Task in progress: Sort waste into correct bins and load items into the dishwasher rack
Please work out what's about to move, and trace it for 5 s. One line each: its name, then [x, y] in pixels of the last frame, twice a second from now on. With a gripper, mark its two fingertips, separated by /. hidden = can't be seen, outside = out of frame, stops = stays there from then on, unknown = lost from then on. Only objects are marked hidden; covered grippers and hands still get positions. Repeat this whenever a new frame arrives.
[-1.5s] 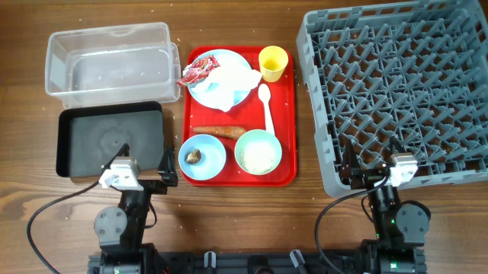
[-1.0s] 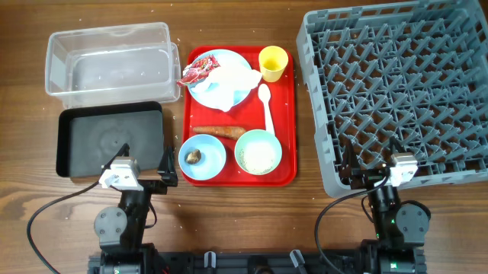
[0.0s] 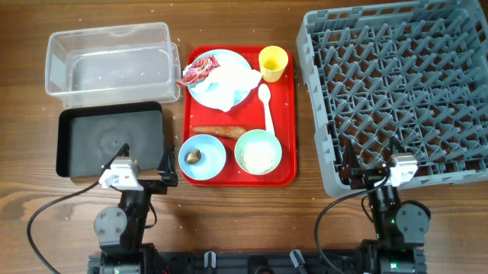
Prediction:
red wrapper: [198, 71] [198, 71] [198, 71] [198, 71] [198, 71] [198, 71] [182, 60] [131, 55] [85, 72] stops
white napkin: [227, 85] [227, 85] [227, 85] [227, 85] [227, 85] [227, 85] [211, 61] [167, 42] [130, 67] [126, 68] [128, 70]
robot's left gripper: [128, 145]/[167, 145] [128, 145]/[167, 145] [128, 145]/[167, 145] [122, 134]/[163, 136] [154, 5]/[197, 10] [211, 65]/[242, 72] [223, 78]/[223, 78] [111, 26]/[112, 26] [91, 40]/[126, 27] [101, 41]/[131, 30] [112, 47]/[144, 37]
robot's right gripper: [349, 140]/[390, 138] [349, 140]/[390, 138] [349, 140]/[390, 138] [354, 134]/[396, 131] [354, 79]/[396, 79] [339, 94]/[374, 104] stops

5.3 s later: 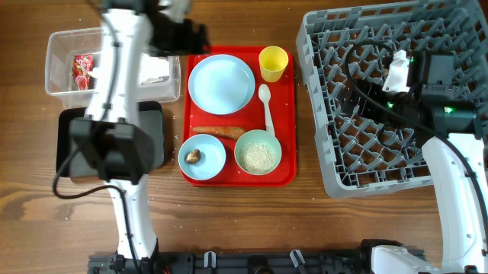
green bowl: [258, 152] [258, 152] [256, 144] [254, 136] [227, 122] [124, 102] [110, 121] [91, 123] [98, 115] [222, 123] [257, 146]
white rice: [258, 156] [258, 156] [256, 148] [255, 141] [228, 127] [122, 105] [107, 140] [100, 152] stops
carrot: [219, 132] [219, 132] [219, 127] [219, 123] [219, 119] [219, 119] [219, 119] [219, 119] [219, 119] hidden [219, 119]
robot's left gripper: [175, 52]/[208, 51] [226, 89]/[254, 96] [265, 143]/[287, 152] [277, 158]/[277, 158] [264, 125]/[264, 125] [141, 88]/[141, 88] [117, 119]/[117, 119] [79, 110]/[79, 110] [79, 112]/[79, 112] [266, 118]/[266, 118] [266, 147]/[284, 161]

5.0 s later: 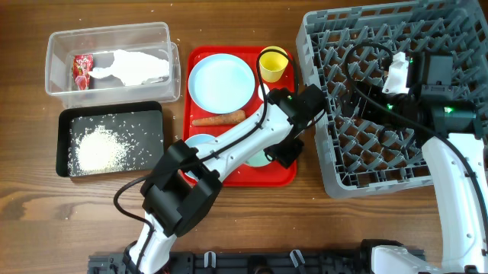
light blue bowl: [202, 157] [202, 157] [195, 148] [134, 123] [96, 114] [140, 116] [189, 130] [206, 143] stops
brown food scrap: hidden [194, 157] hidden hidden [94, 147] [94, 146] [95, 146] [95, 146] [95, 146] hidden hidden
robot's left gripper: [266, 147]/[284, 161] [204, 134]/[223, 133] [217, 143]/[217, 143] [130, 93]/[130, 93] [82, 108]/[82, 108] [117, 103]/[117, 103] [213, 136]/[213, 136] [225, 153]/[250, 157] [234, 85]/[259, 96] [217, 78]/[242, 77] [142, 80]/[164, 67]
robot's right gripper: [340, 98]/[375, 108] [339, 98]/[375, 108] [340, 97]/[375, 108] [339, 98]/[375, 108] [339, 98]/[375, 109] [339, 98]/[374, 109] [340, 98]/[374, 109] [340, 98]/[375, 109] [340, 94]/[375, 105] [300, 64]/[328, 68] [261, 90]/[281, 91]

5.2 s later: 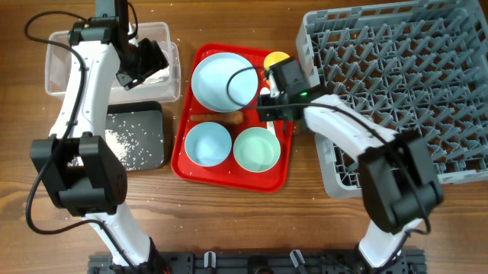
green bowl: [256, 149] [256, 152] [256, 152] [256, 152] [257, 147] [330, 63] [351, 37] [334, 53] [329, 54] stops
light blue bowl: [207, 144] [207, 144] [207, 144] [207, 144] [207, 144] [207, 144] [207, 144] [207, 144] [208, 144] [245, 124] [382, 46]
robot's right gripper: [258, 108]/[276, 106] [271, 114]/[272, 114] [348, 75]/[351, 75] [309, 88]/[334, 84] [271, 147]/[271, 147] [392, 24]/[392, 24] [356, 25]/[358, 24] [311, 41]/[341, 23] [219, 130]/[245, 128] [237, 146]/[237, 146] [397, 62]/[398, 62]

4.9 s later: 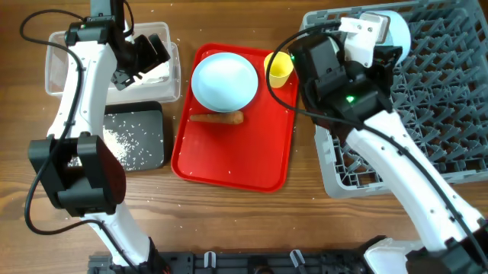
light blue bowl: [387, 37] [364, 82] [347, 88] hidden [336, 94] [336, 94] hidden hidden hidden [336, 96] [336, 96]
carrot: [217, 118] [217, 118] [217, 118] [217, 118] [217, 118] [209, 157] [207, 167] stops
light blue plate: [224, 82] [224, 82] [224, 82] [224, 82] [224, 82] [219, 77] [261, 61] [319, 58] [377, 55] stops
robot's left gripper: [136, 78]/[167, 59] [136, 79]/[167, 59] [136, 79]/[167, 59] [136, 78]/[167, 59] [136, 79]/[167, 59] [136, 79]/[167, 59] [136, 79]/[167, 59] [136, 79]/[167, 59] [136, 79]/[167, 59] [141, 88]/[168, 72] [206, 178]/[226, 171]
robot's right gripper: [399, 50]/[399, 50] [373, 86]/[373, 86] [366, 93]/[367, 93] [300, 83]/[338, 76] [235, 101]/[254, 107] [248, 99]/[248, 99] [474, 33]/[475, 33] [408, 41]/[412, 41] [269, 29]/[301, 33] [219, 136]/[245, 127] [324, 78]/[354, 87]

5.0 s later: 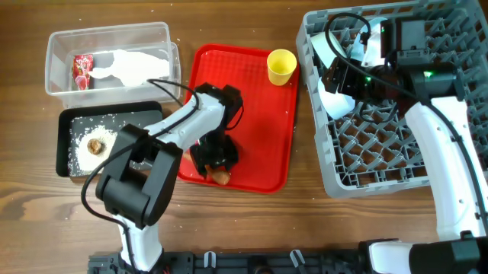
carrot: [207, 167] [184, 136] [128, 132] stops
yellow cup: [281, 67] [284, 74] [284, 74] [284, 74] [283, 78] [257, 41] [250, 24] [318, 69] [378, 136] [361, 144] [348, 145]
robot's left gripper: [206, 178]/[226, 171] [192, 146]/[195, 144] [130, 132]/[140, 119] [231, 54]/[256, 57] [265, 70]/[277, 74] [262, 70]/[262, 70] [244, 30]/[244, 30] [260, 41]/[261, 33] [192, 37]/[218, 26] [176, 40]/[210, 26] [176, 40]/[209, 27]
robot's right gripper: [324, 78]/[354, 87] [323, 82]/[355, 91] [323, 84]/[355, 91] [321, 88]/[359, 95] [325, 92]/[364, 99] [322, 78]/[359, 85] [258, 46]/[274, 23] [271, 45]/[280, 31] [376, 137]/[404, 150] [335, 137]/[372, 149] [358, 105]/[401, 122]

